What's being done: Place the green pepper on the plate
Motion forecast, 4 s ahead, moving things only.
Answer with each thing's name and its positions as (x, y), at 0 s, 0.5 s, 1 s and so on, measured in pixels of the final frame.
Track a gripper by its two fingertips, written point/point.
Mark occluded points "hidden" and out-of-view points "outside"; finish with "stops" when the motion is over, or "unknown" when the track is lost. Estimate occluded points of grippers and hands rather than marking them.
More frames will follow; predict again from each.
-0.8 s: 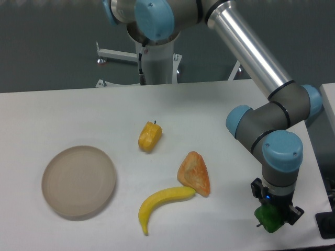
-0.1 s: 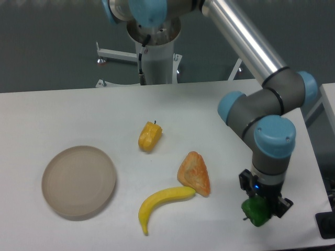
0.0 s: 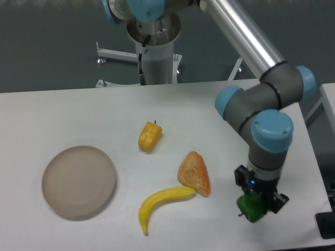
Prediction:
green pepper: (252, 206) (206, 181) (137, 170) (104, 178) (79, 184) (79, 185) (79, 184) (80, 184) (81, 182)
gripper: (264, 210)/(253, 202) (217, 184)/(206, 177) (142, 171)/(132, 165) (95, 176)/(84, 171) (87, 184)/(76, 181) (88, 184)/(78, 181) (88, 183)/(78, 180) (89, 183)/(78, 179) (95, 182)/(69, 172)

